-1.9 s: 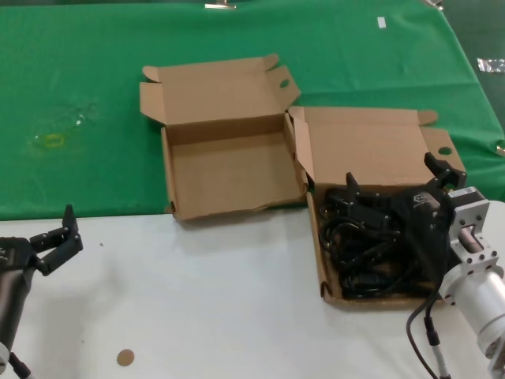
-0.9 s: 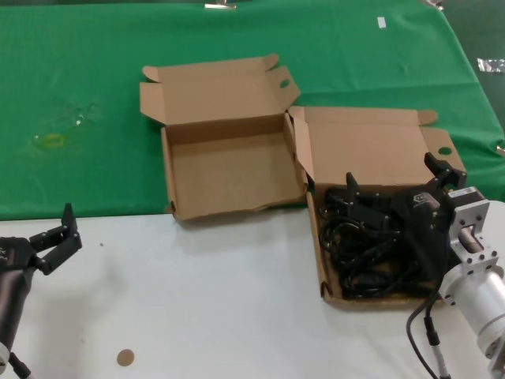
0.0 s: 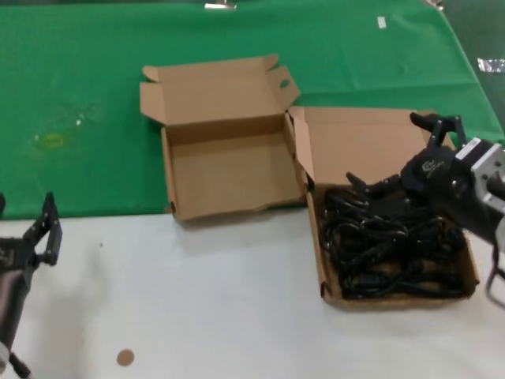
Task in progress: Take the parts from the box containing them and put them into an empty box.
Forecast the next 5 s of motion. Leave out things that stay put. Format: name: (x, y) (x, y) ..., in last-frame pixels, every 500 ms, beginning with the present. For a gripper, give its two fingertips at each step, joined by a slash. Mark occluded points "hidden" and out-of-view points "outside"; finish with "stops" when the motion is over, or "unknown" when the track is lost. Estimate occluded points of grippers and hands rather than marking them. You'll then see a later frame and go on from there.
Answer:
bundled black power cord: (387, 239) (387, 239) (387, 239) (387, 239) (387, 242) (390, 238) (363, 173) (316, 167) (269, 162) (236, 157) (233, 159)
robot's left gripper: (3, 202)/(54, 198) (20, 197)/(40, 196) (26, 196)/(34, 196) stops
robot's right gripper: (351, 177)/(411, 119) (403, 235)/(414, 154) (415, 266)/(400, 189) (412, 275)/(393, 207) (406, 265)/(393, 223) (401, 247)/(395, 226) (366, 181)/(364, 167) (260, 154)/(258, 140) (222, 160)/(220, 147) (239, 161)/(237, 149) (239, 155)/(238, 140)

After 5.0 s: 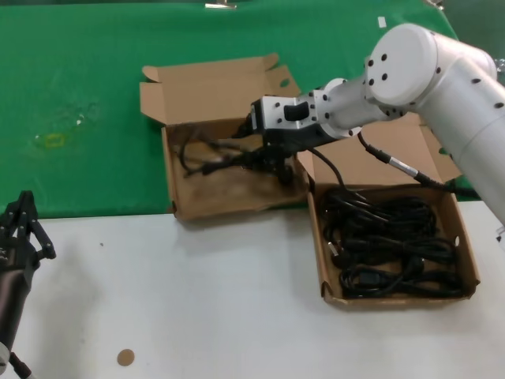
bundled black power cord: (233, 159) (227, 168) stops
robot's left gripper: (27, 196)/(34, 196) (27, 196)/(34, 196) (26, 196)/(35, 196) (14, 198)/(45, 196) outside/(58, 199) outside/(69, 204) stops
robot's right gripper: (239, 155)/(238, 140) (237, 152)/(233, 120) (229, 162)/(227, 106) (210, 175)/(226, 104) (215, 173)/(253, 107) (249, 168)/(305, 117) (307, 171)/(376, 139) (352, 179)/(426, 159) stops

